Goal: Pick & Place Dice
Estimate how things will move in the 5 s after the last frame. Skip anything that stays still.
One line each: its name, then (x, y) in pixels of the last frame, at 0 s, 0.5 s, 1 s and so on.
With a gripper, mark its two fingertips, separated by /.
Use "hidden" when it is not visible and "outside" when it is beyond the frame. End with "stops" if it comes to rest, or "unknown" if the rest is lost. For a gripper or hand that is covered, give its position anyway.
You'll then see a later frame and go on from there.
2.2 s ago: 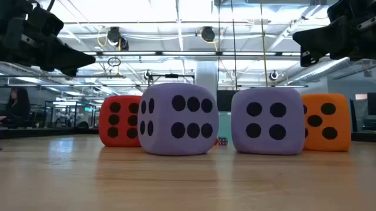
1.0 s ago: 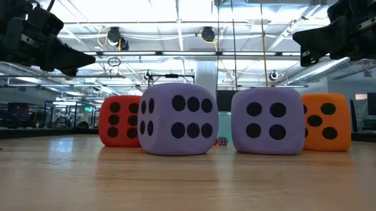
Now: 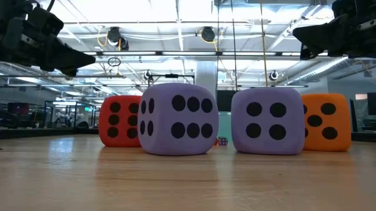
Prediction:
robot's left gripper: (95, 61)/(93, 60) (95, 61)/(93, 60) (95, 61)/(93, 60) (97, 47)/(95, 46) (99, 42)/(98, 39) (102, 59)/(102, 57) (98, 85)/(98, 85) (96, 77)/(95, 76) (100, 74)/(99, 73) (110, 70)/(109, 69) (111, 83)/(110, 83)
robot's right gripper: (295, 48)/(295, 48) (295, 52)/(295, 52) (296, 54)/(296, 54) (296, 54)/(296, 54) (295, 46)/(295, 46) (288, 57)/(288, 57) (276, 63)/(276, 63) (253, 52)/(253, 52) (247, 56)/(247, 56) (246, 57)/(246, 57) (237, 55)/(239, 56)

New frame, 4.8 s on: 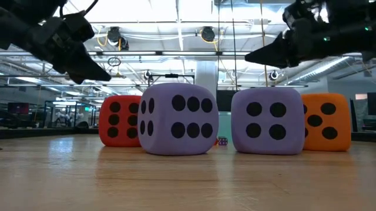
purple foam die: (268, 121) (268, 121) (268, 121) (268, 121) (268, 121) (261, 121) (258, 121) stops
robot's left gripper: (111, 79)/(110, 77) (109, 83)/(108, 82) (108, 84)/(107, 83) (106, 86)/(106, 85) (106, 87)/(105, 86) (105, 88)/(105, 87) (105, 89)/(104, 88) (108, 81)/(107, 79) (121, 49)/(120, 47) stops
robot's right gripper: (244, 56)/(244, 57) (248, 56)/(250, 60) (288, 67)/(282, 80) (300, 78)/(301, 94) (312, 91)/(312, 107) (322, 112)/(314, 121) (344, 119)/(324, 122) (359, 134)/(332, 132) (355, 134)/(323, 130) (346, 137)/(322, 130) (335, 140)/(317, 132)

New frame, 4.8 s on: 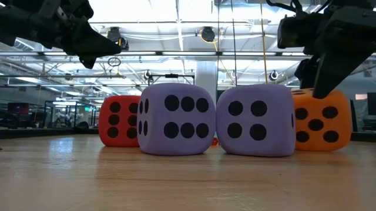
orange foam die: (318, 120) (315, 120) (307, 119) (299, 118) (296, 118) (285, 121) (273, 123) (270, 122) (270, 121) (273, 120) (275, 119)
robot's right gripper: (339, 140)/(320, 132) (334, 140)/(317, 133) (305, 129)/(293, 126) (298, 102)/(286, 107) (291, 93)/(280, 100) (284, 70)/(273, 83) (274, 81)/(271, 88) (274, 113)/(274, 114) (293, 139)/(289, 135) (296, 141)/(291, 137) (289, 132)/(288, 131)

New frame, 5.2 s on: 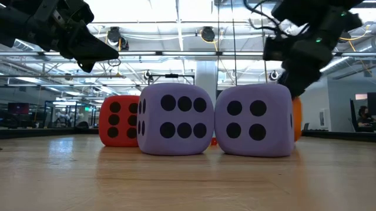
orange foam die: (276, 118) (265, 87) (225, 64) hidden hidden hidden hidden hidden hidden hidden hidden
robot's left gripper: (119, 55)/(118, 53) (119, 55)/(118, 53) (119, 54)/(118, 53) (119, 55)/(118, 53) (119, 55)/(118, 53) (119, 55)/(118, 53) (117, 54)/(116, 52) (113, 54)/(112, 53) (115, 55)/(113, 53) (115, 64)/(114, 62) (113, 62)/(112, 59)
robot's right gripper: (282, 108)/(280, 113) (262, 75)/(260, 85) (227, 53)/(233, 61) (215, 84)/(220, 84) (216, 42)/(211, 47) (217, 52)/(217, 54) (234, 27)/(234, 27) (266, 12)/(266, 12) (263, 55)/(262, 56) (258, 48)/(250, 61) (244, 35)/(239, 50)

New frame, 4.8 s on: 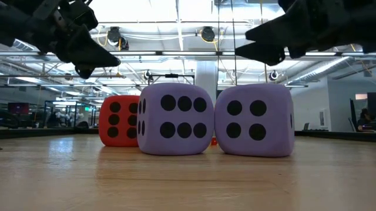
purple foam die: (254, 120) (254, 120) (254, 120) (254, 120) (254, 120) (253, 120) (250, 120) (247, 120) (247, 120) (247, 120) (250, 120)
purple foam die: (176, 119) (176, 119) (176, 119) (176, 119) (176, 119) (174, 119) (171, 119) (168, 119) stops
robot's right gripper: (244, 36)/(236, 52) (248, 43)/(248, 56) (246, 47)/(247, 64) (245, 59)/(245, 75) (243, 53)/(242, 76) (243, 49)/(252, 73) (248, 88)/(257, 109) (254, 115)/(262, 126) (288, 154)/(290, 153) (290, 156)/(290, 154) (279, 143)/(279, 142)

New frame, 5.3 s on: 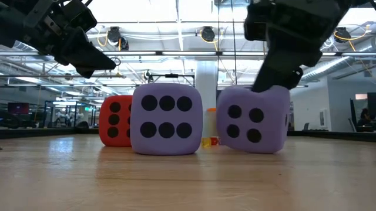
purple foam die: (253, 120) (246, 120) (245, 120) (245, 120) (244, 119) (243, 119) (238, 120) (234, 121) (237, 121) (235, 121) (229, 121)
robot's left gripper: (116, 66)/(114, 64) (117, 62)/(116, 61) (117, 62)/(116, 61) (117, 63)/(115, 61) (115, 66)/(114, 64) (115, 66)/(114, 65) (109, 67)/(107, 66) (132, 55)/(130, 53) (170, 65)/(169, 63) (198, 97)/(199, 96) (200, 109)/(201, 108)
robot's right gripper: (263, 110)/(263, 114) (240, 52)/(242, 63) (254, 55)/(250, 65) (257, 43)/(254, 75) (243, 53)/(251, 76) (245, 93)/(254, 108) (251, 111)/(255, 119) (237, 98)/(241, 101) (247, 61)/(249, 63) (282, 116)/(282, 115) (254, 120)/(254, 120)

